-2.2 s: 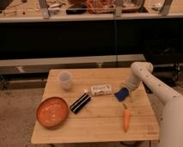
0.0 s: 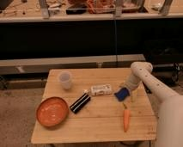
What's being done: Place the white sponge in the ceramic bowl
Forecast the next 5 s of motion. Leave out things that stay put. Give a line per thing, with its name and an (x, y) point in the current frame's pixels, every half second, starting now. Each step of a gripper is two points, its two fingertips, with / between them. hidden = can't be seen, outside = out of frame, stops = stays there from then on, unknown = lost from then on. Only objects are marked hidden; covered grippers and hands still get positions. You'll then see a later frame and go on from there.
robot's right gripper: (130, 100)/(119, 87) (130, 100)/(119, 87) (130, 100)/(119, 87) (130, 100)/(119, 87) (130, 100)/(119, 87) (129, 94)/(118, 81) (129, 90)/(117, 77) (127, 93)/(115, 81) (126, 97)/(115, 85) stops

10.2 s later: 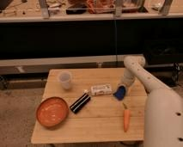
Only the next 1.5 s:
robot's right gripper: (126, 96)/(116, 89) (125, 95)/(117, 89) (124, 93)/(120, 90) (123, 92)/(121, 90)

